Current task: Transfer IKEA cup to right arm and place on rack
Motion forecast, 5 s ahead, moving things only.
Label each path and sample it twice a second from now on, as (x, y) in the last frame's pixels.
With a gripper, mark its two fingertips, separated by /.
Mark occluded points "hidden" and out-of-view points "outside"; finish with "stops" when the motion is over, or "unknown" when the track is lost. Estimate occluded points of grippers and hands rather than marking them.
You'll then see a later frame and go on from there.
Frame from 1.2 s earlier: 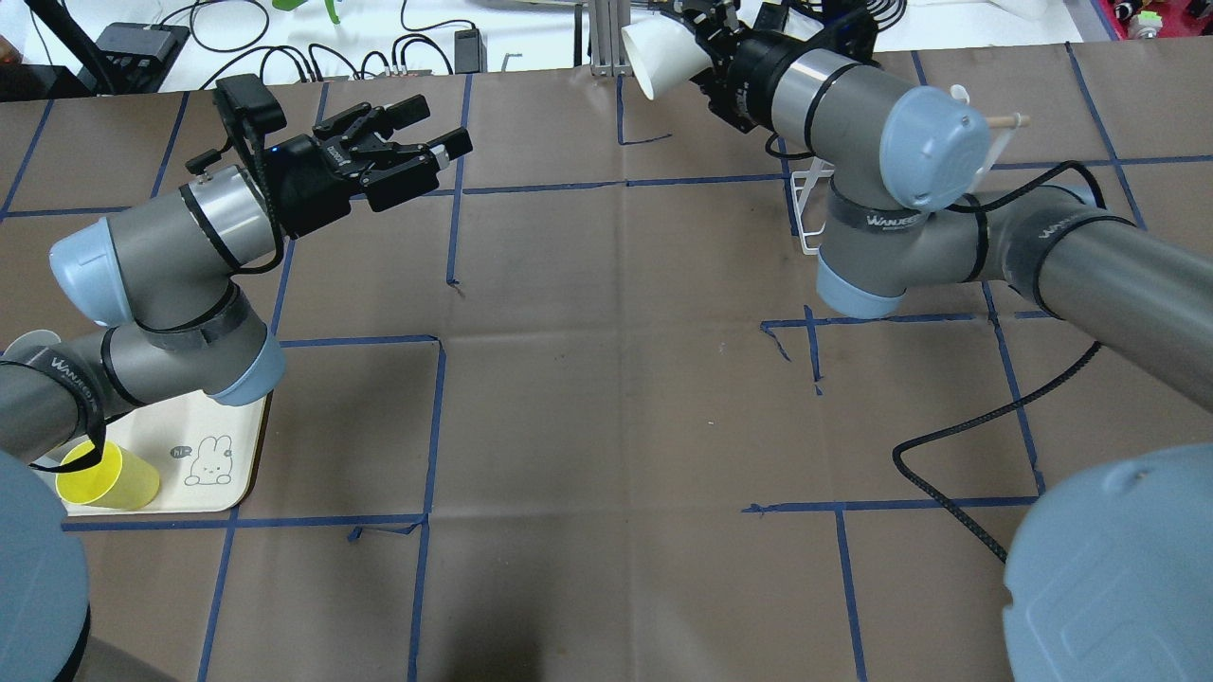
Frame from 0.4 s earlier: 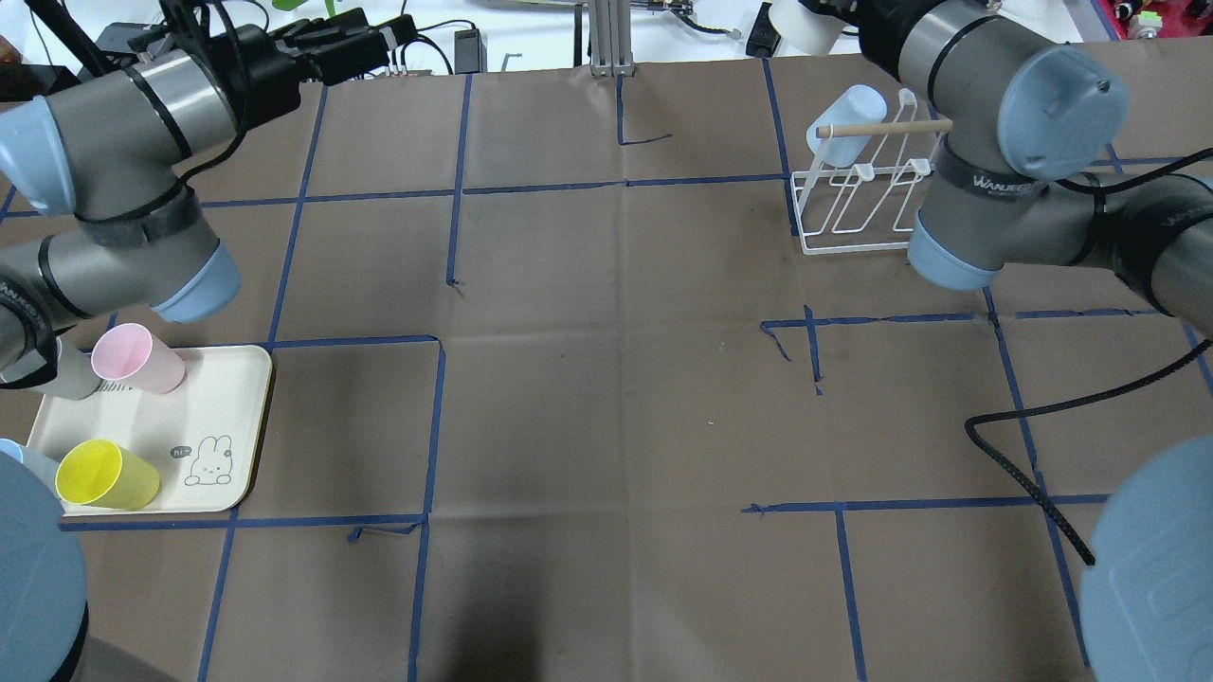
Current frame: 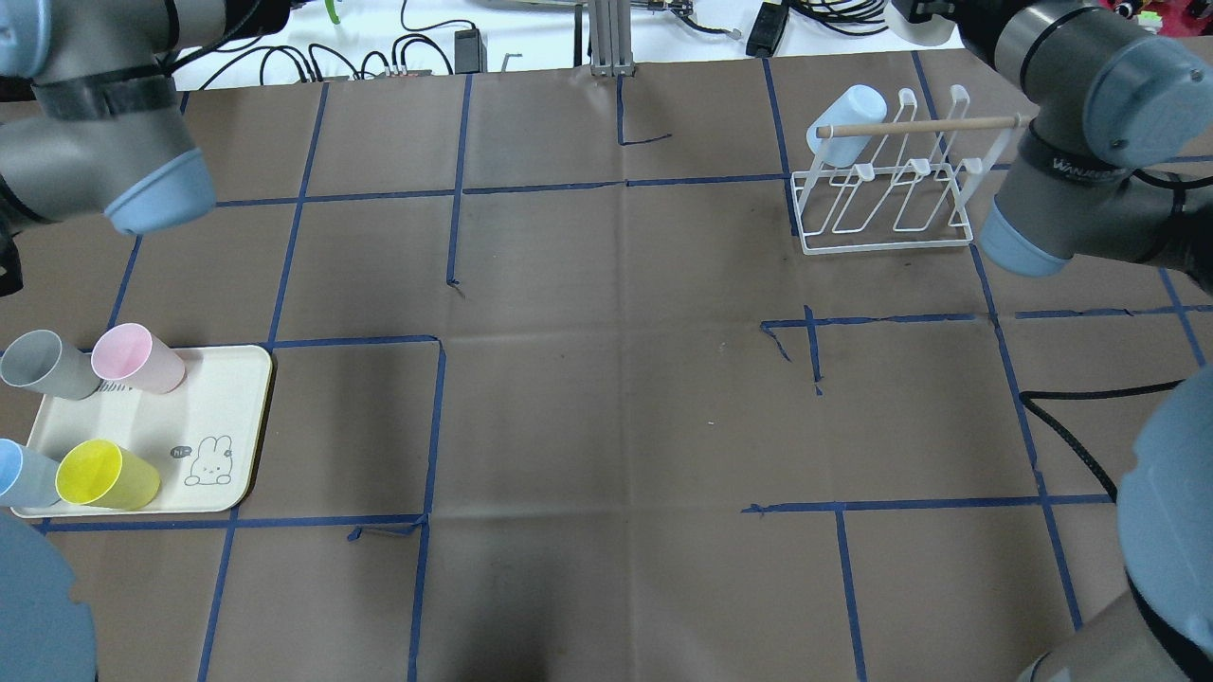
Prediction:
white cup: (919, 17) (974, 26) (989, 40) (974, 66) (958, 93) (944, 117) (944, 117) (944, 117) (944, 117) hidden (944, 117)
robot's left gripper: outside (318, 111)/(396, 89) (279, 207)/(371, 194) (275, 235)/(369, 222) stops
robot's right gripper: outside outside (969, 14)/(1023, 9) (957, 38)/(1010, 33) (946, 63)/(997, 59) (939, 64)/(1008, 58) (957, 12)/(1031, 5) outside (905, 50)/(988, 47) (811, 156)/(907, 153) (781, 227)/(881, 221)

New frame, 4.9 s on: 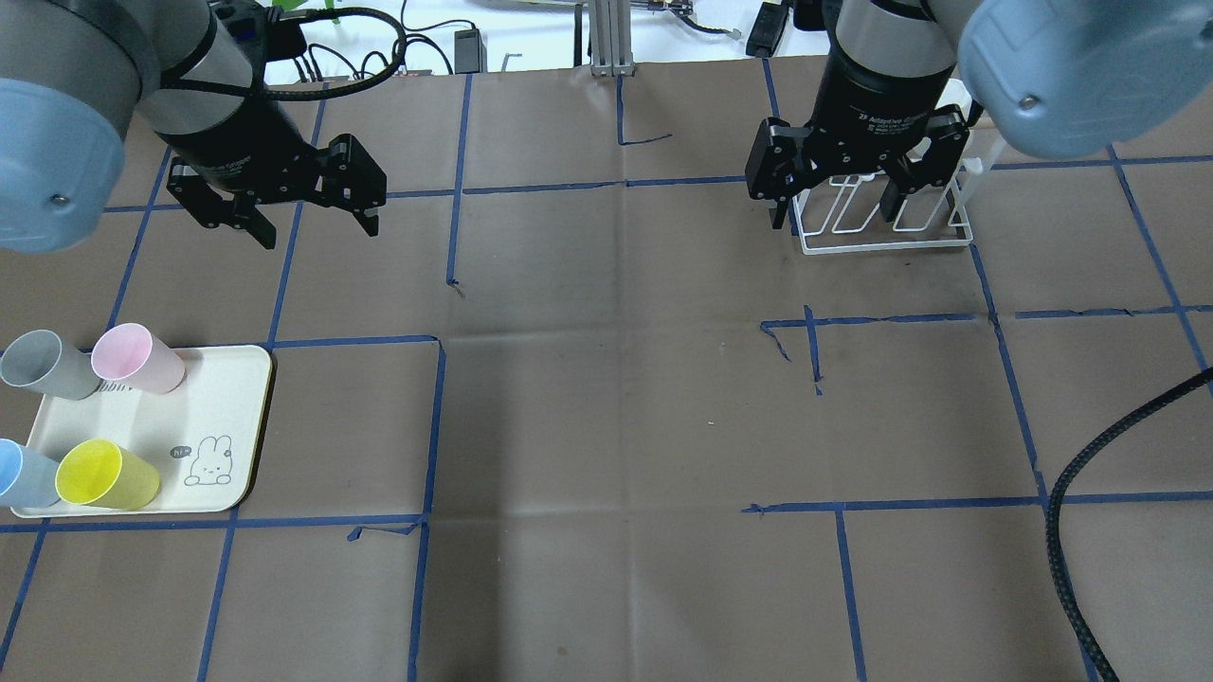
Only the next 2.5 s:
robot's right gripper: (779, 220)/(879, 214) (806, 245)/(912, 241) (827, 236)/(934, 235) (824, 230)/(930, 230) stops

